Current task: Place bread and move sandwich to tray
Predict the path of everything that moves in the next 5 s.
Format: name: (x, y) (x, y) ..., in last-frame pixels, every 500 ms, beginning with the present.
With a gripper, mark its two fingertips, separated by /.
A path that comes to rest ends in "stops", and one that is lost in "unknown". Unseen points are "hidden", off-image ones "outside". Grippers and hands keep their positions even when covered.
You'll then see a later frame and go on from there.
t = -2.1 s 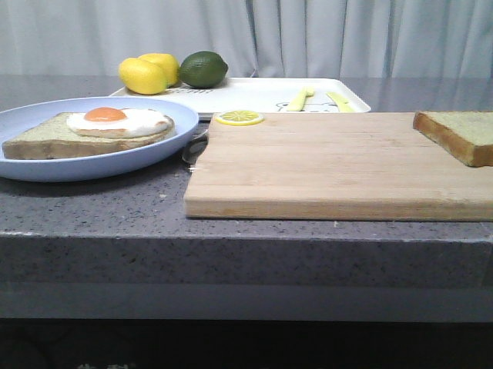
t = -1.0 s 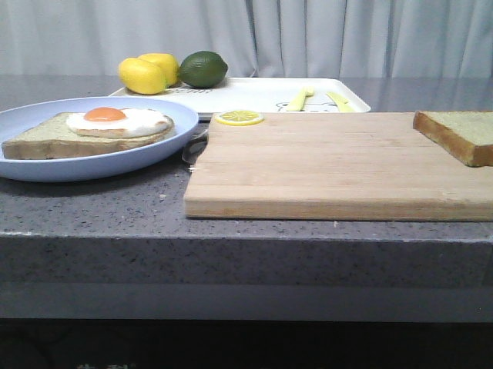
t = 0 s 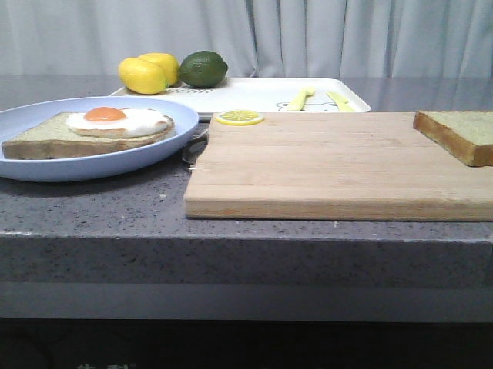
plain bread slice: (475, 137) (475, 137) (475, 137) (475, 137) (473, 135) (415, 98) (268, 6) (69, 68) (78, 100) (82, 105) (83, 106)
right gripper: outside outside outside outside outside outside outside (112, 30)/(134, 47) (119, 73)/(140, 89) (126, 81)/(160, 118) (149, 56)/(187, 102)

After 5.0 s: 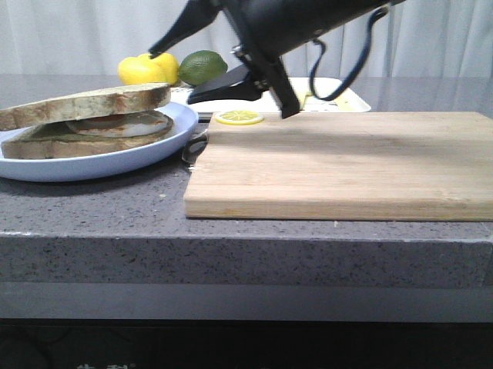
plain bread slice: (83, 106) (83, 106) (83, 106) (83, 106) (83, 106) (83, 106) (80, 106) (79, 101) (98, 43) (171, 8) (221, 28)
light blue plate: (83, 139) (83, 139) (83, 139) (83, 139) (83, 139) (83, 139) (81, 139) (80, 137) (103, 74) (173, 34) (218, 53)
bread slice with fried egg: (90, 135) (90, 135) (90, 135) (90, 135) (90, 135) (90, 135) (87, 136) (85, 133) (107, 70) (178, 31) (223, 50)
left gripper: outside outside outside outside outside outside (9, 137)/(0, 155) outside (38, 19)/(25, 29) (104, 31)/(92, 39) (159, 56)/(150, 62)
right gripper: (149, 55)/(187, 101) (221, 48)/(234, 60) outside outside outside outside outside outside outside outside outside

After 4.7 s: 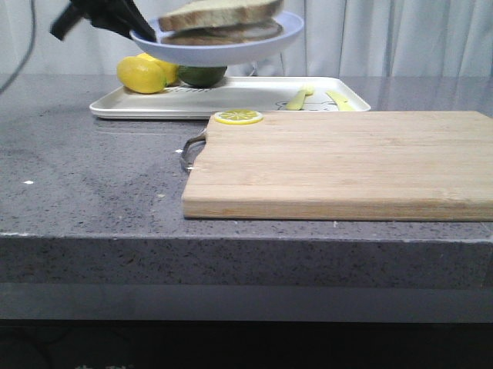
plain bread slice: (221, 13) (222, 40) (225, 63) (230, 67) stops
light blue plate: (218, 39) (219, 65) (222, 85) (226, 90) stops
bread slice with fried egg: (223, 36) (223, 62) (227, 84) (230, 87) stops
left gripper: (156, 40)/(146, 46) (162, 69)/(152, 76) (167, 89)/(156, 95) (175, 73)/(153, 93) (163, 50)/(150, 64) outside outside outside outside outside outside

